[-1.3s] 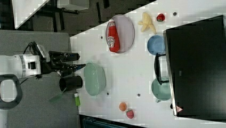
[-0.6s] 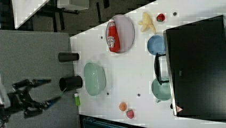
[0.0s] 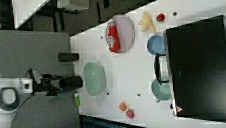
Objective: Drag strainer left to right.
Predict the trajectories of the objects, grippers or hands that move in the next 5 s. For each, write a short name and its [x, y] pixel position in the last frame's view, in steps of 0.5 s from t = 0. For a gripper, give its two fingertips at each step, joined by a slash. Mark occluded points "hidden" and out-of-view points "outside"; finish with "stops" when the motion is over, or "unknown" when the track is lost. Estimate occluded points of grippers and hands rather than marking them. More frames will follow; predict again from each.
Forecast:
green oval strainer: [95, 79] [95, 79] [95, 79] [95, 79] [98, 79] [103, 80] [108, 80] [115, 78] [123, 75] [130, 73] [135, 74]
robot gripper: [66, 77]/[72, 88] [79, 75]/[82, 86] [91, 72]/[93, 84] [96, 73]/[98, 86] [101, 73]/[103, 87] [106, 72]/[108, 87] [111, 72]/[113, 87] [119, 69]/[121, 85] [129, 66]/[129, 83] [137, 63]/[137, 81] [143, 63]/[143, 81]

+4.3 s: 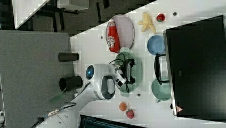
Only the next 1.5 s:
green oval strainer: [128, 72] [133, 73] [136, 74] [136, 74]
robot gripper: [135, 64]/[135, 81] [141, 63]/[141, 81] [133, 62]/[135, 80] [105, 60]/[109, 76]

